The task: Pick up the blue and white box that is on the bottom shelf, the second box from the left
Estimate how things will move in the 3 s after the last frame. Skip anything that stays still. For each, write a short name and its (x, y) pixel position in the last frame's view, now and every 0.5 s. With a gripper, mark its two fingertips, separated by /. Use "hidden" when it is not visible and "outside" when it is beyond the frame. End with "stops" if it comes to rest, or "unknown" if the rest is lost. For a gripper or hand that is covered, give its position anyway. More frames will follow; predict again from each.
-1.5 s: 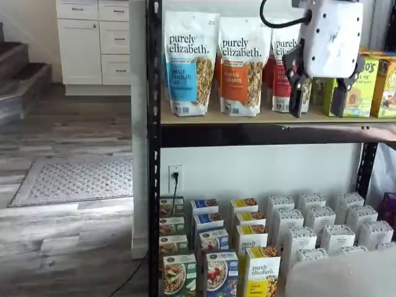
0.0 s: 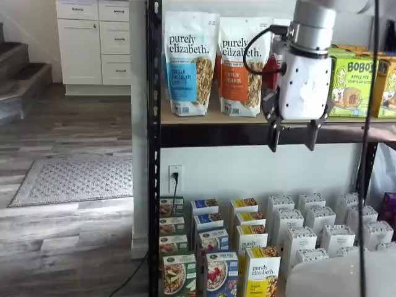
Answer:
robot gripper: (273, 152)/(311, 150) (263, 173)/(299, 172) (253, 195)/(286, 194) (243, 216)/(276, 215) (233, 235)/(265, 233) (223, 245)/(254, 243) (218, 250)/(247, 250)

